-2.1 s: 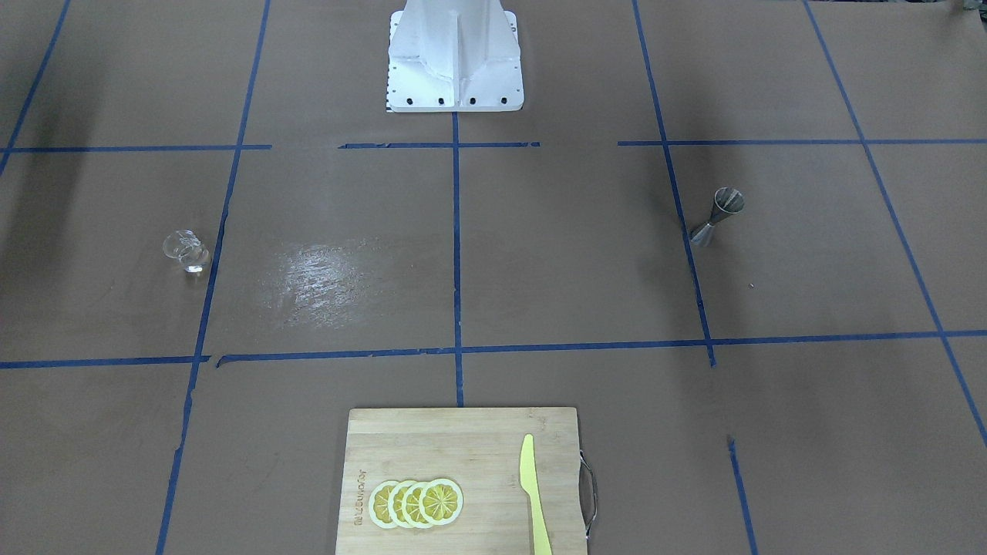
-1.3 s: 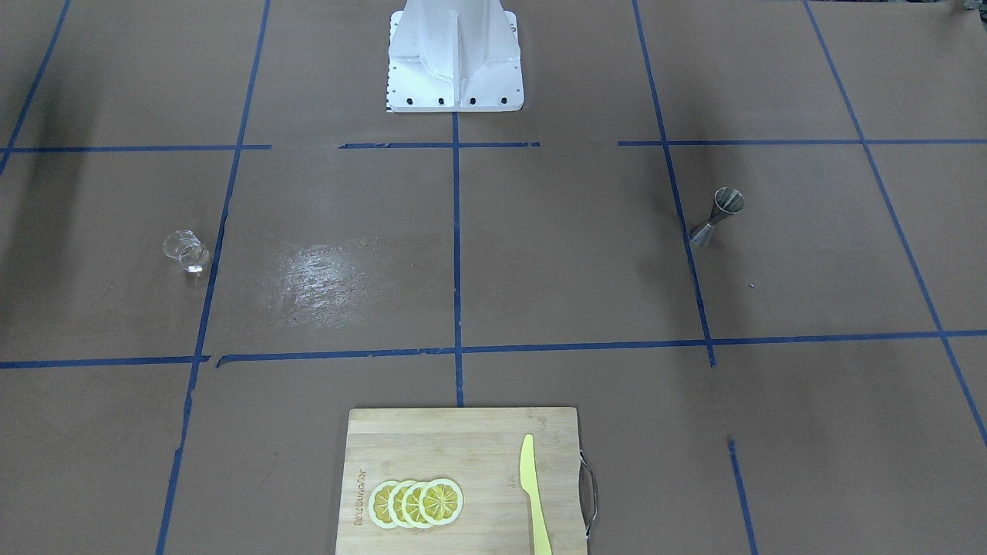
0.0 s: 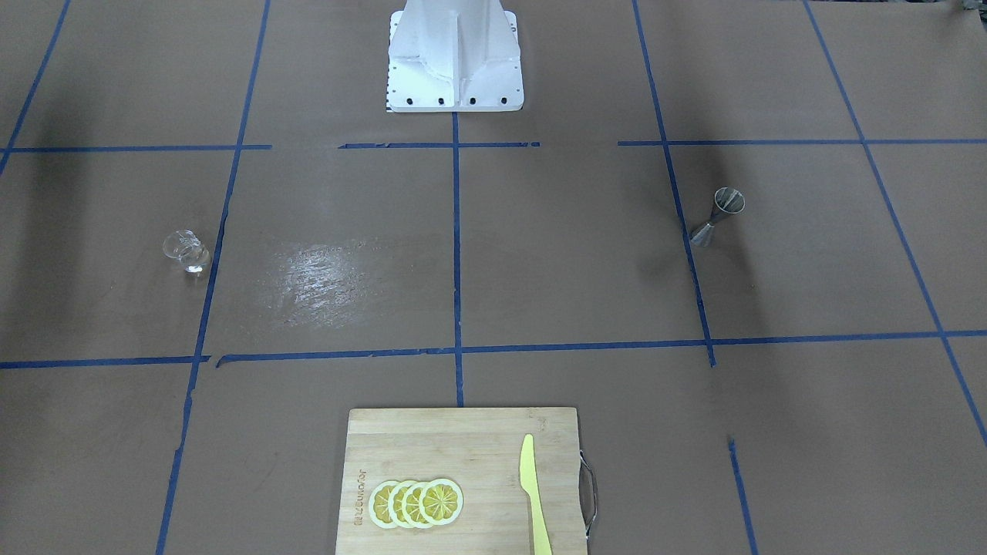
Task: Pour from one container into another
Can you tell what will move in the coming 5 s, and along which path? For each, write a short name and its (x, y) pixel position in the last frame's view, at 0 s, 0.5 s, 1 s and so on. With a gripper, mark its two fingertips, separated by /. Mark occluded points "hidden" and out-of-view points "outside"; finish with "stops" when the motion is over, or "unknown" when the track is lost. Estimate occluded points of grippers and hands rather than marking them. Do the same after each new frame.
robot's left gripper: outside outside (967, 249)/(899, 223) (843, 239)/(785, 219) (788, 221)/(733, 207) (773, 214)/(719, 205) (759, 216)/(707, 208) (741, 224)/(693, 216) (735, 231)/(692, 224) (732, 234)/(702, 229) (730, 233)/(704, 229)

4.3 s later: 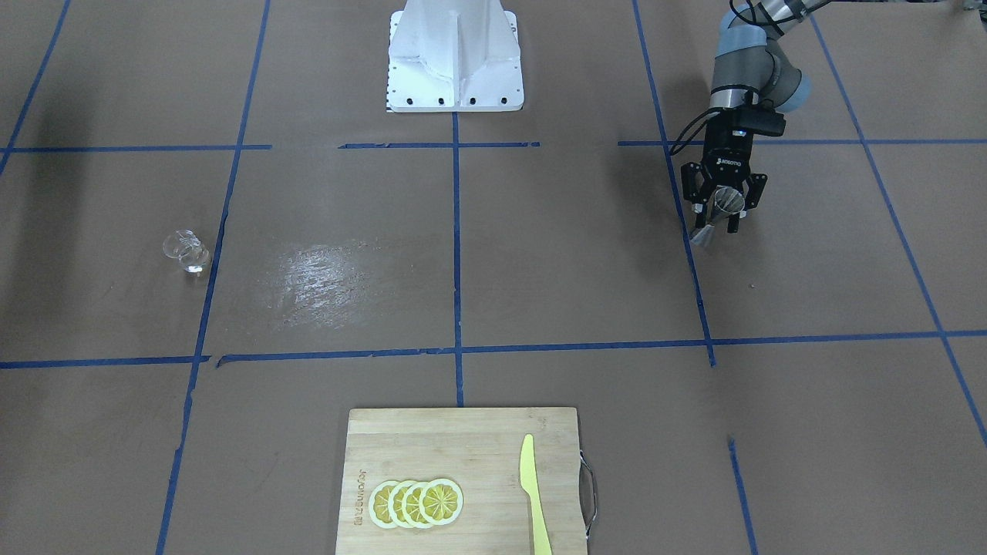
steel double-cone jigger: (717, 216) (717, 216) (717, 216) (718, 216) (720, 214) (723, 210) (724, 204) (703, 182) (664, 181) (625, 181) (570, 183)
robot's left gripper: (734, 233)/(699, 228) (730, 234)/(704, 229) (730, 233)/(703, 229) (729, 233)/(703, 229) (721, 233)/(707, 230) (720, 230)/(708, 228) (724, 223)/(713, 220) (699, 200)/(687, 195) (672, 188)/(662, 180) (638, 186)/(629, 178) (560, 208)/(553, 200)

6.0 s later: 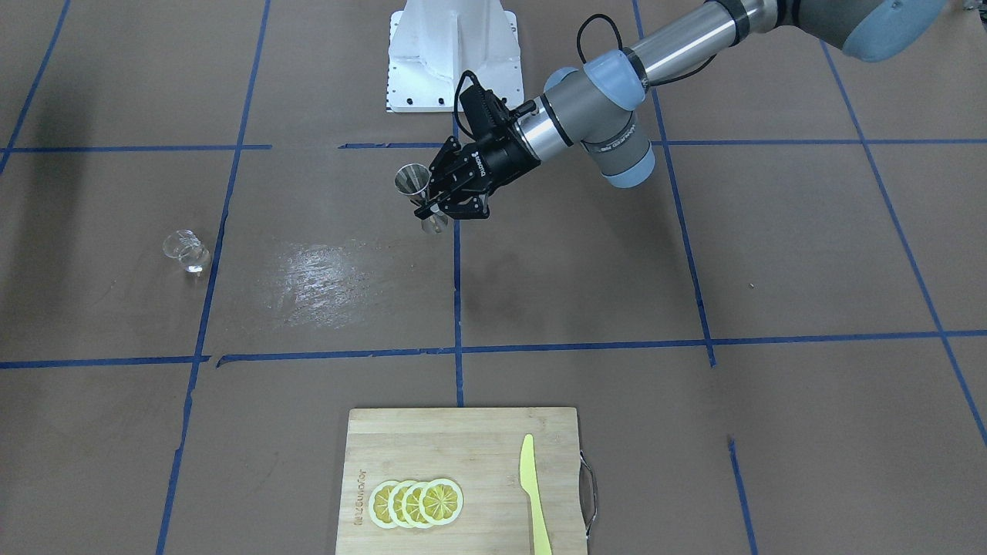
robot's right gripper: outside outside outside (53, 229)/outside (165, 233)/(101, 232) (192, 230)/(129, 226) (196, 237)/(134, 233) (203, 253)/(144, 247) (204, 260)/(146, 254) (203, 263)/(149, 257) (199, 265)/(153, 260)

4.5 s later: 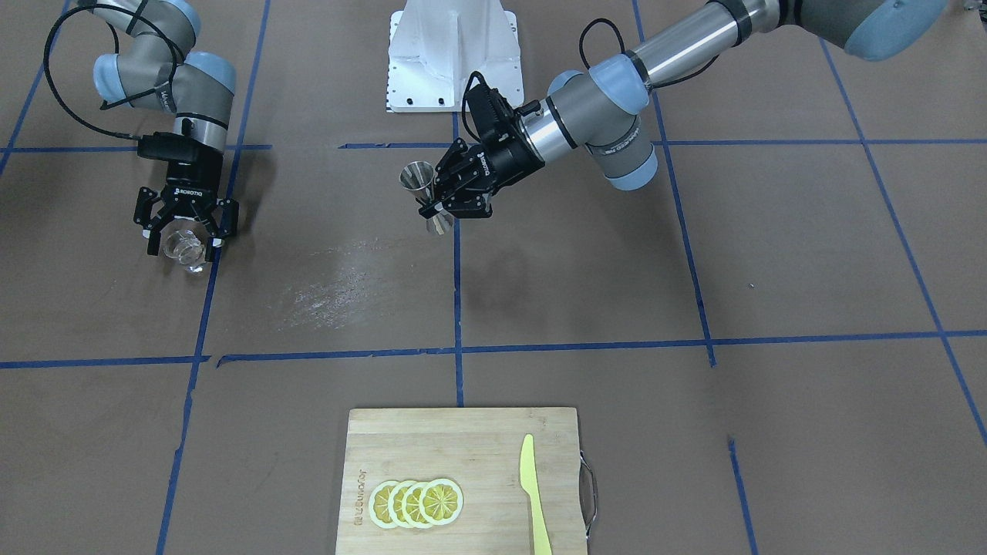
small clear glass cup: (187, 251) (183, 251) (181, 251) (183, 249) (189, 243) (196, 238) (226, 233) (254, 226) (276, 214) (298, 202) (328, 188)
robot's right gripper: (203, 263)/(148, 257) (200, 265)/(153, 260) (195, 266)/(157, 262) (192, 267)/(161, 263) (199, 261)/(167, 258) (208, 253)/(175, 251) (227, 247)/(190, 248) (279, 239)/(243, 242) (305, 232)/(268, 233) (324, 215)/(285, 214) (343, 198)/(305, 194)

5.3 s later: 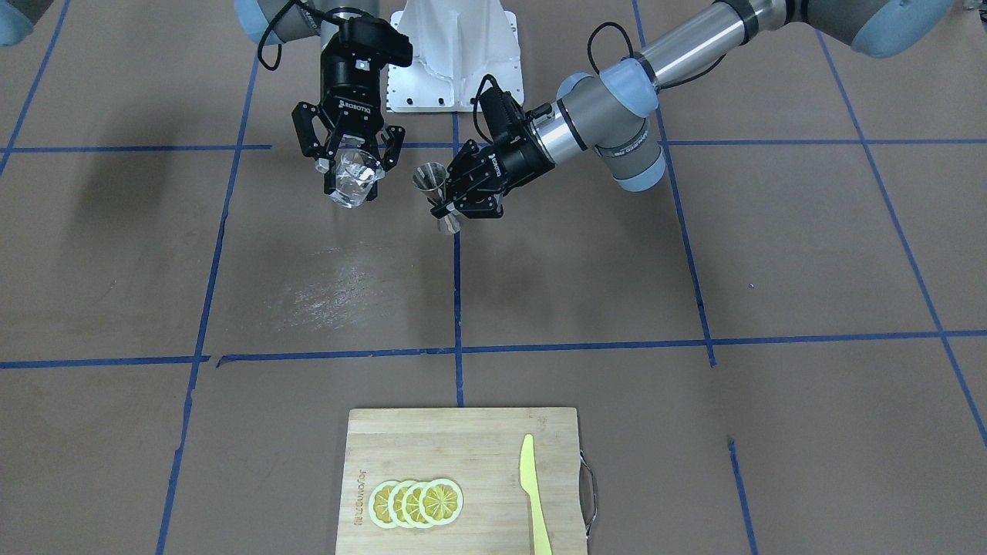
small clear glass cup: (353, 177) (370, 168) (376, 163) (380, 158) (385, 154) (391, 153) stops
robot's right gripper: (368, 189)/(332, 182) (380, 181)/(348, 171) (388, 173)/(358, 162) (391, 169)/(362, 158) (394, 165)/(365, 153) (403, 162)/(376, 149) (403, 165)/(378, 151) (401, 167)/(378, 152) stops

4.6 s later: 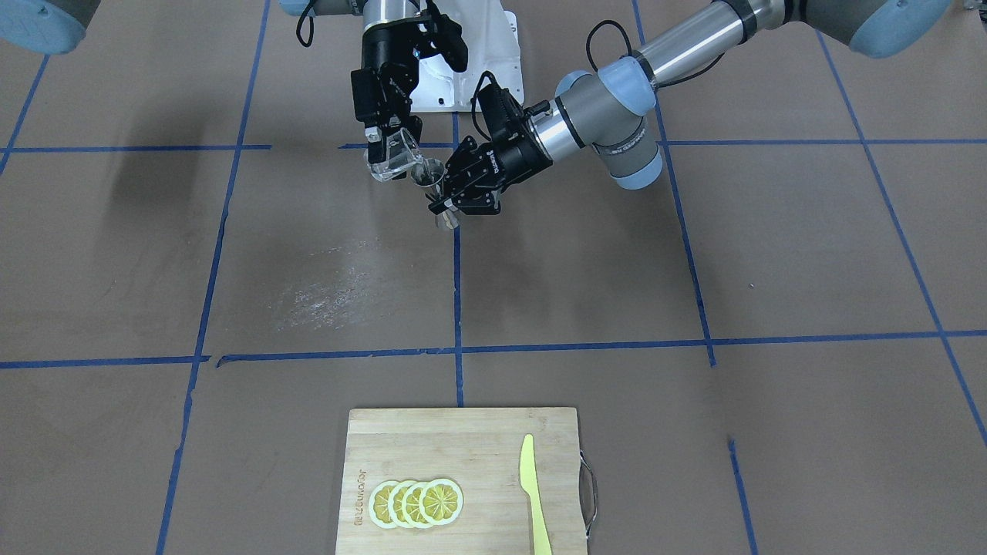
small clear glass cup: (395, 156) (394, 156) (393, 156) (394, 155) (395, 154) (397, 153) (397, 152) (396, 151) (391, 152) (364, 166) (338, 181)
robot's right gripper: (397, 168)/(379, 151) (395, 168)/(378, 151) (395, 168)/(379, 151) (395, 168)/(379, 151) (395, 168)/(379, 151) (399, 165)/(383, 148) (400, 160)/(382, 143) (400, 157)/(378, 142) (398, 164)/(370, 154) (370, 185)/(336, 177) (349, 196)/(311, 187)

